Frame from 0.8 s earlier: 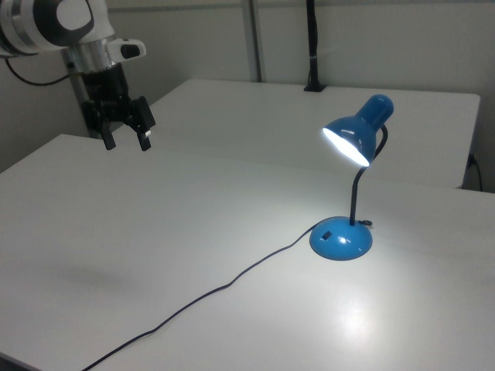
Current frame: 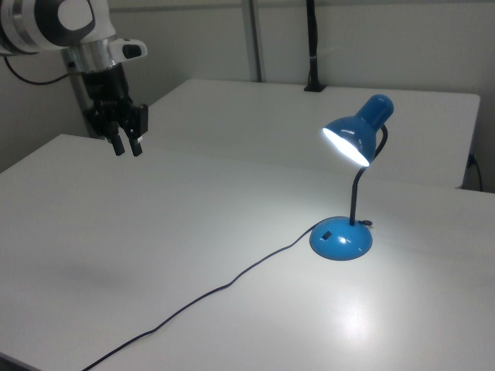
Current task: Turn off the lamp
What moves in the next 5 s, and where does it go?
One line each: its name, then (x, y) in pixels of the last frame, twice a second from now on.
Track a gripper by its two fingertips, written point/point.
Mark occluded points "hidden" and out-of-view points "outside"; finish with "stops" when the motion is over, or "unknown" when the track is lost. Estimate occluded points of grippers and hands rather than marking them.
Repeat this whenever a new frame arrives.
gripper: (139, 154)/(122, 154) (135, 155)/(134, 155) (194, 155)/(194, 155) (269, 192)/(269, 192) (305, 219)/(305, 218) (319, 226)/(319, 226) (326, 237)/(325, 237) (326, 239)/(326, 238) (310, 241)/(309, 241) (218, 187)/(218, 187) (160, 158)/(156, 157)

